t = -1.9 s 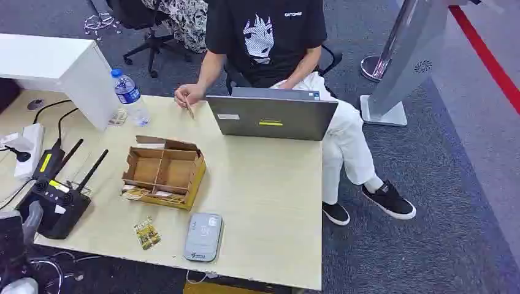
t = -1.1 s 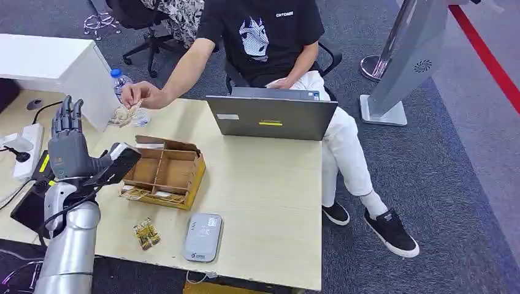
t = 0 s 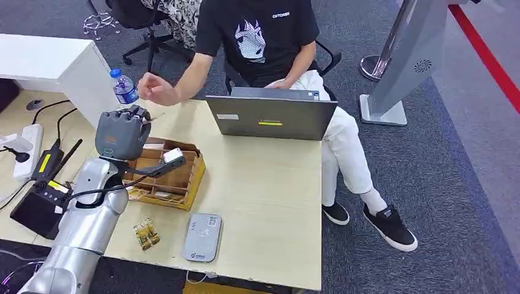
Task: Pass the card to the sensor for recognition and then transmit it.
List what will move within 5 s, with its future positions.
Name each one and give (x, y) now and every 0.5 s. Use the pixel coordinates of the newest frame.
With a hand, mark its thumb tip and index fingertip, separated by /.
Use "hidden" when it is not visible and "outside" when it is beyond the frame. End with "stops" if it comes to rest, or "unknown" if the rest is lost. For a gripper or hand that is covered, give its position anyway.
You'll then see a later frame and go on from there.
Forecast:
yellow printed card: (151, 119) (149, 121) (193, 213) (193, 229) (189, 226) (177, 196) (165, 165) (154, 137) (143, 113) (191, 122) (196, 130)
robot hand: (148, 123)/(146, 115) (146, 124)/(144, 118) (197, 215)/(195, 208) (191, 235)/(194, 224) (182, 234)/(188, 221) (170, 203)/(174, 190) (158, 171)/(160, 158) (148, 145)/(147, 129) (139, 128)/(134, 103) (150, 146)/(135, 102) (158, 170)/(146, 128)
human hand on the left: (148, 90)/(141, 93) (151, 124)/(145, 119) (151, 128)/(144, 129) (150, 129)/(144, 131) (151, 126)/(145, 128) (154, 116)/(148, 118) (157, 105)/(151, 109) (155, 100)/(148, 104) (144, 104)/(136, 106) (194, 122)/(182, 132) (198, 129)/(191, 137)

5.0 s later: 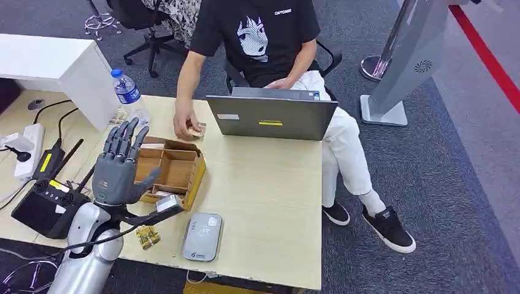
robot hand: (158, 170)/(146, 128) (174, 202)/(173, 159) (176, 221)/(184, 180) (165, 220)/(174, 182) (163, 214)/(169, 177) (165, 212)/(169, 174) (163, 212)/(167, 180) (158, 204)/(162, 195) (153, 198)/(157, 188) (157, 179)/(158, 167) (157, 191)/(161, 153)

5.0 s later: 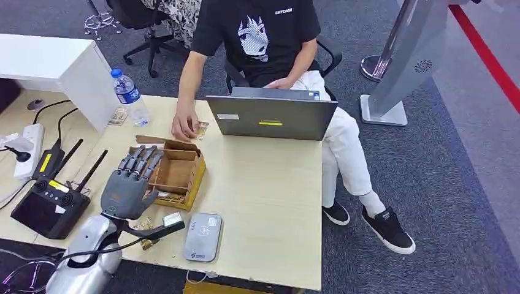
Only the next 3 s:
yellow printed card: (169, 197) (169, 197) (169, 197) (169, 197) (170, 197) (164, 169) (151, 123)
robot hand: (157, 191)/(161, 153) (156, 193)/(162, 155) (165, 203)/(173, 166) (167, 202)/(173, 178) (169, 201)/(172, 190) (167, 173)/(168, 164) (155, 128)/(155, 119)
human hand on the left: (197, 130)/(193, 137) (197, 130)/(193, 137) (197, 130)/(193, 137) (196, 130)/(193, 137) (196, 130)/(193, 137) (184, 125)/(181, 132) (159, 108)/(160, 118)

